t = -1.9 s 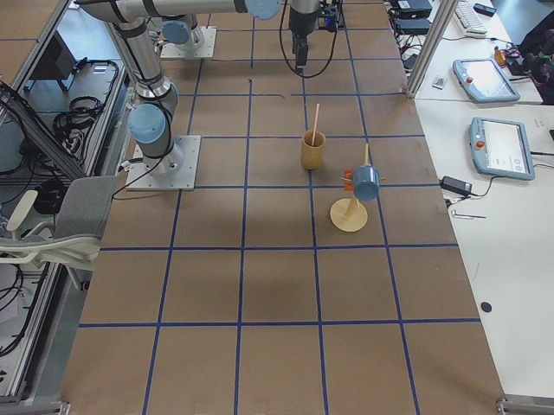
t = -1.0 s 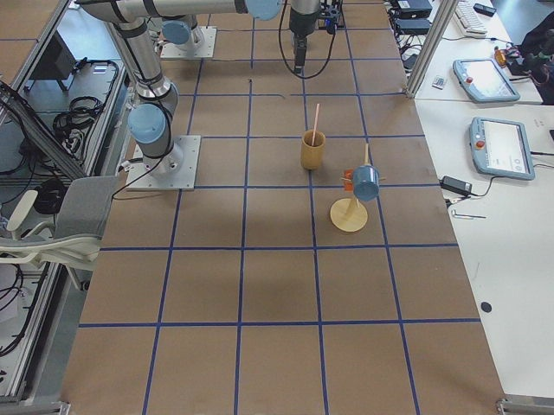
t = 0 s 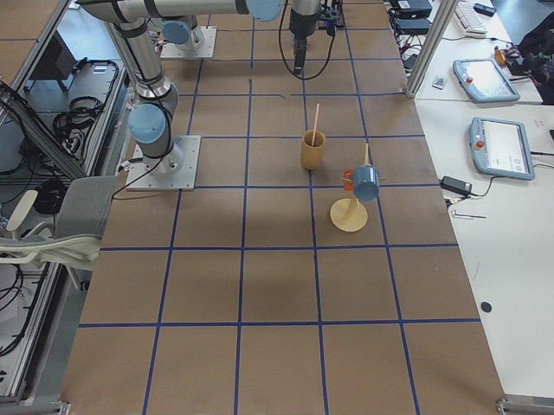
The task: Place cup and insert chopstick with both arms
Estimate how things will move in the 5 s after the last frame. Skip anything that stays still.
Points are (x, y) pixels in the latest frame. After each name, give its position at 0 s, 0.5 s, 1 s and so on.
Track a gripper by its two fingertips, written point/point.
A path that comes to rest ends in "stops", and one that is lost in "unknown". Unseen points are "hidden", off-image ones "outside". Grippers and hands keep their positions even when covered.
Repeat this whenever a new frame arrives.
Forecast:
light blue cup: hidden hidden hidden hidden hidden hidden (299, 36) (300, 41) (302, 48) (305, 63) hidden
robot's left gripper: outside outside outside outside (301, 5)/(300, 15) (297, 18)/(296, 26) (297, 23)/(297, 25) (300, 21)/(300, 22) (300, 38)/(300, 39) (306, 55)/(307, 56) (317, 64)/(317, 64)
robot's right gripper: (297, 56)/(297, 74) (297, 57)/(295, 75) (301, 64)/(298, 82) (312, 88)/(302, 107) (327, 93)/(310, 109) (333, 99)/(313, 111) (332, 107)/(311, 115) (323, 110)/(308, 115) (319, 110)/(309, 113) (318, 111)/(310, 114) (312, 110)/(309, 111)

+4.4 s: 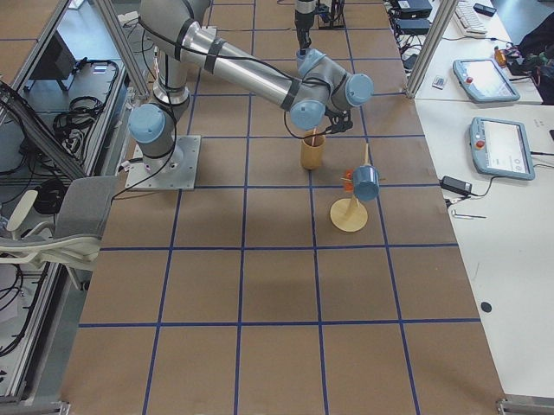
light blue cup: (305, 63) hidden hidden hidden hidden (325, 83) stops
pink chopstick: (314, 131) (311, 126) (308, 121) (306, 115) (307, 99) (309, 83) (318, 55) (325, 51) (329, 53) (326, 60) (322, 66)
robot's left gripper: (302, 53)/(303, 53) (315, 62)/(315, 63) (321, 68)/(321, 68) (320, 73)/(320, 73) (318, 68)/(321, 73) (322, 28)/(325, 39) outside outside outside stops
robot's right gripper: (319, 110)/(309, 113) (313, 111)/(310, 112) (311, 104)/(309, 104) (303, 89)/(301, 89) (302, 73)/(300, 73) (305, 52)/(302, 52) (314, 23)/(311, 24) (327, 15)/(325, 16) (327, 22)/(325, 22) (322, 25)/(320, 26) (324, 26)/(318, 27)

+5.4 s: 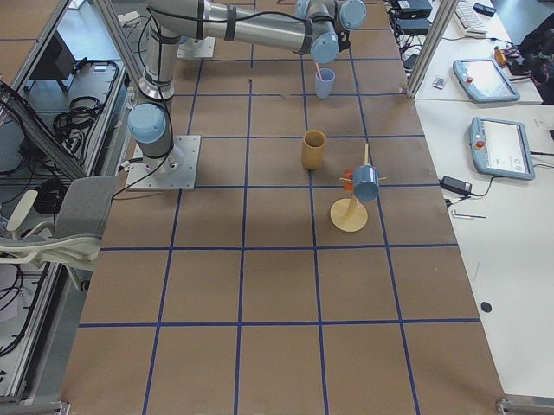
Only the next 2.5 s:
robot's right gripper: (332, 24)/(312, 28) (335, 32)/(313, 39) (325, 49)/(309, 63) (312, 65)/(309, 80) (309, 65)/(312, 82) (310, 64)/(313, 82)

